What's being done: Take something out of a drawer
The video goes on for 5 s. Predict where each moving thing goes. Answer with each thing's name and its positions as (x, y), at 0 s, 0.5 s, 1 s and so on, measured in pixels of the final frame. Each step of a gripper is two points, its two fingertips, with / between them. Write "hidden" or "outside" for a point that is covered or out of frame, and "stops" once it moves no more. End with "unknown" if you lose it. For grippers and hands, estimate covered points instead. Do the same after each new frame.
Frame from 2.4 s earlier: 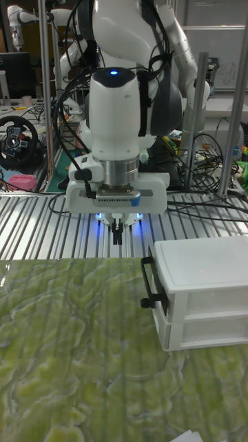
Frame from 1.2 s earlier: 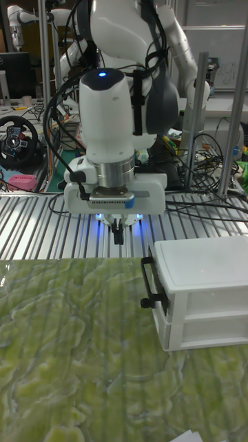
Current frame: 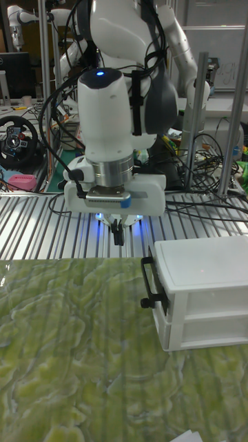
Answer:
white drawer with black handle: (201, 280) (201, 280) (201, 280) (201, 280) (201, 280) (201, 280) (201, 280) (201, 280) (201, 280) (204, 280) (207, 280)
robot gripper: (117, 244)/(121, 245) (116, 244)/(121, 245) (116, 244)/(121, 245) (116, 244)/(121, 245) (116, 245)/(121, 245) (126, 250)/(131, 250) (132, 254)/(137, 255) (137, 261)/(142, 261) (142, 267)/(146, 268) (135, 268)/(154, 270) (126, 267)/(163, 271)

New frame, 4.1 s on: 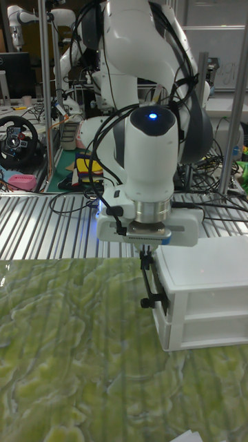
white plastic drawer cabinet: (205, 292) (207, 292) (210, 292) stops
white drawer with black handle: (201, 280) (205, 280) (208, 280) (208, 280) (208, 280) (208, 280) (208, 280) (208, 280) (207, 280) (205, 280) (203, 280)
robot gripper: (143, 269)/(147, 269) (133, 268)/(156, 270) (124, 267)/(165, 271) (119, 271)/(161, 274) (115, 274)/(157, 277) (114, 276)/(156, 278) (115, 277)/(157, 279) (117, 278)/(158, 279) (116, 279)/(156, 281) (113, 281)/(154, 283) (111, 282)/(151, 285)

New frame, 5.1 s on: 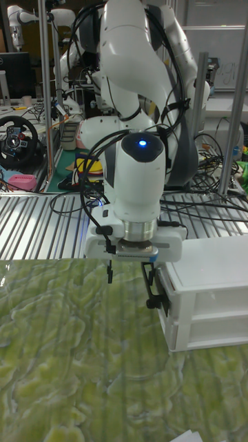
white drawer with black handle: (202, 280) (201, 280) (199, 280) (195, 281) (188, 281) (183, 282) (179, 283) (177, 283) (173, 284) (169, 285) (167, 285)
wooden cube: hidden hidden (179, 284) (175, 284) (169, 285) (164, 285) (160, 286) (157, 286) (154, 287) (150, 287) (148, 288)
robot gripper: (110, 283)/(150, 285) (109, 282)/(149, 285) (107, 281)/(147, 284) (102, 280)/(143, 285) (95, 280)/(136, 285) (90, 281)/(130, 287) (86, 282)/(126, 288) (83, 283)/(124, 288) (80, 283)/(121, 289) (76, 284)/(117, 290) (75, 282)/(116, 289)

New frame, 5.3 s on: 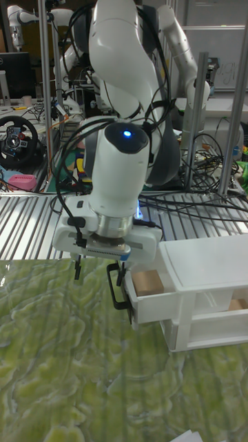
robot gripper: (77, 279)/(118, 285) (82, 268)/(122, 278) (87, 257)/(126, 271) (96, 248)/(133, 265) (108, 240)/(141, 260) (117, 238)/(147, 260) (124, 240)/(151, 263) (131, 243)/(155, 268) (135, 247)/(157, 273) (139, 252)/(158, 278) (142, 256)/(160, 284)

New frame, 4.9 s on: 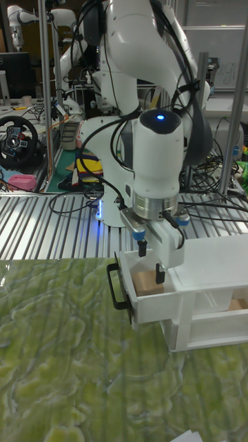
wooden cube: (148, 288) (148, 288) (148, 288) (148, 288) (148, 288) (148, 288) (148, 288) (148, 289) (148, 289) (148, 289) (146, 281)
robot gripper: (142, 256)/(160, 283) (143, 260)/(160, 287) (143, 264)/(159, 291) (144, 267)/(159, 295) (143, 269)/(159, 297) (143, 271)/(158, 300) (143, 273)/(157, 299) (144, 274)/(156, 296) (144, 274)/(156, 295) (144, 274)/(155, 295) (142, 265)/(155, 287)

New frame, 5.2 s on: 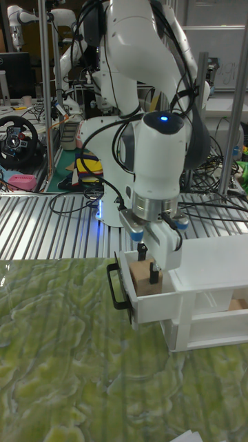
wooden cube: (146, 278) (144, 271) (142, 264) (138, 258) (132, 254) (124, 254) (116, 255) (106, 260) (96, 264) (90, 268) (87, 270)
robot gripper: (141, 261)/(154, 283) (137, 255)/(153, 275) (133, 249)/(152, 267) (128, 244)/(150, 260) (120, 241)/(146, 254) (110, 242)/(139, 251) (101, 246)/(132, 252) (91, 252)/(123, 255) (80, 258)/(113, 259) (73, 263)/(107, 263) (71, 265)/(105, 264)

